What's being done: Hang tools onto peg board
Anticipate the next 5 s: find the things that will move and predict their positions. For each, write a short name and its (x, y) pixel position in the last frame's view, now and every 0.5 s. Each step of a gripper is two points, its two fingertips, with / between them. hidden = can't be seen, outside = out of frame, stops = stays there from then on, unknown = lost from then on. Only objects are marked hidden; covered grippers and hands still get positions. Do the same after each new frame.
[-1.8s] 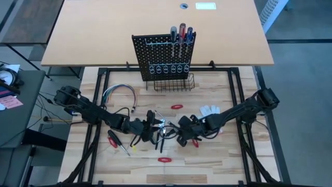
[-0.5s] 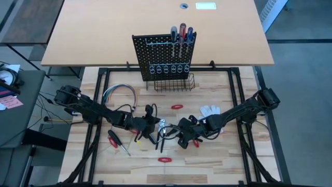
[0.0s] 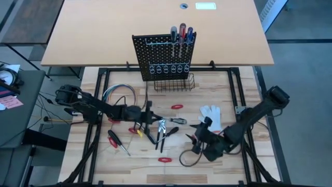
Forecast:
gray-handled screwdriver: (173, 121) (160, 121) (154, 122) (154, 122) (155, 122) (155, 120) (153, 117) (153, 118) (146, 114) stops
left gripper: (163, 118)/(162, 119) (158, 122)/(158, 124) (154, 124)/(153, 126) (156, 124)/(155, 125) (157, 121)/(156, 124) (154, 110)/(150, 119) (156, 114)/(153, 123) (157, 116)/(154, 122) (150, 112)/(148, 117) stops
right gripper: (189, 125)/(185, 134) (173, 133)/(169, 140) (159, 122)/(158, 130) (158, 121)/(157, 126) (158, 120)/(157, 122) (157, 120)/(156, 122) (155, 119)/(154, 121) (155, 119)/(154, 121) (154, 117)/(153, 124) (150, 113)/(148, 117) (148, 115)/(148, 117)

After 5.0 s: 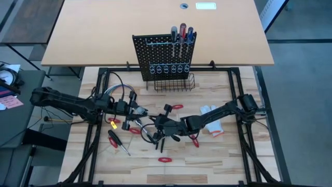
gray-handled screwdriver: (144, 113) (148, 85) (163, 51) (168, 40) stops
left gripper: (148, 110)/(147, 115) (135, 93)/(137, 102) (133, 89)/(135, 100) (133, 89)/(135, 100) (133, 89)/(135, 100) (133, 89)/(135, 100) (133, 89)/(135, 100) (133, 89)/(135, 100) (133, 90)/(135, 101) (134, 92)/(135, 103) (142, 100)/(143, 110)
right gripper: (148, 115)/(148, 117) (153, 92)/(152, 94) (164, 65)/(163, 66) (169, 55)/(167, 56) (168, 55)/(166, 56) (167, 56)/(165, 57) (168, 54)/(166, 55) (169, 56)/(164, 57) (172, 64)/(165, 69) (171, 117)/(172, 128) (169, 128)/(171, 134)

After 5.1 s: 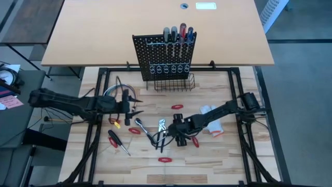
black screwdriver with dark shaft: (168, 135) (168, 132) (164, 124) (164, 123) (164, 122) (159, 120) (153, 117) (146, 114) (149, 113) stops
left gripper: (143, 102)/(144, 111) (150, 114)/(149, 123) (157, 123)/(155, 129) (158, 122)/(156, 127) (158, 121)/(158, 124) (156, 119)/(156, 121) (152, 116)/(152, 118) (148, 113)/(147, 115) stops
right gripper: (169, 130)/(171, 136) (170, 130)/(170, 133) (164, 123)/(164, 125) (164, 122)/(164, 124) (163, 121)/(163, 123) (161, 120)/(161, 122) (158, 119)/(158, 121) (155, 118)/(155, 120) (154, 114)/(154, 117) (162, 116)/(161, 121) (159, 114)/(157, 123)

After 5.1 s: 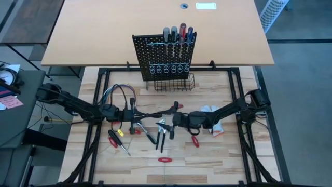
black screwdriver with dark shaft: (150, 115) (150, 118) (156, 122) (155, 135) (155, 136) (155, 136) (155, 136) (154, 134) (152, 126) stops
left gripper: (148, 114)/(148, 116) (147, 117)/(147, 118) (148, 113)/(148, 116) (149, 113)/(149, 117) (151, 120)/(149, 125) (156, 133)/(152, 139) (157, 133)/(153, 137) (156, 133)/(154, 135) (155, 127)/(153, 128) stops
right gripper: (157, 113)/(155, 123) (154, 116)/(153, 122) (157, 115)/(157, 118) (162, 116)/(161, 119) (163, 123)/(162, 129) (163, 130)/(162, 143) (173, 141)/(171, 152) (172, 139)/(170, 148) (164, 132)/(163, 140) (159, 128)/(158, 133) (158, 127)/(157, 131)

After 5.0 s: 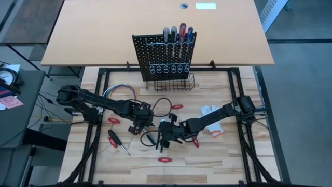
black screwdriver with dark shaft: (153, 125) (153, 125) (157, 123) (157, 106) (155, 81) (154, 58) (154, 44) (153, 42) (156, 40) (158, 41) (159, 43)
left gripper: (154, 125)/(153, 126) (155, 125)/(151, 127) (153, 116)/(145, 122) (147, 112)/(142, 118) (145, 112)/(143, 119) stops
right gripper: (158, 127)/(157, 131) (159, 128)/(158, 129) (162, 126)/(161, 127) (163, 111)/(162, 113) (160, 88)/(159, 90) (157, 68)/(156, 69) (158, 55)/(157, 56) (157, 53)/(156, 54) (160, 51)/(158, 52) (160, 52)/(159, 53) (161, 55)/(159, 56)

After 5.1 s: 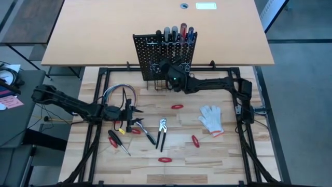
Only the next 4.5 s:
black screwdriver with silver shaft: (119, 142) (119, 142) (119, 142) (119, 142) (119, 142) hidden (125, 128) (129, 127) (130, 127) (131, 125)
red T-handle hex key: (114, 123) (114, 123) (114, 123) (114, 123) (113, 123) (113, 123) (118, 114) stops
left gripper: (144, 112)/(144, 119) (144, 112)/(144, 119) (143, 113)/(143, 120) (137, 121)/(135, 129) (126, 133)/(120, 140) (120, 135)/(114, 139) (126, 124)/(121, 126) (129, 126)/(125, 128) stops
right gripper: (161, 55)/(159, 56) (161, 70)/(156, 73) (161, 102)/(159, 108) (167, 120)/(165, 130) (165, 121)/(164, 130) (163, 120)/(162, 129) stops

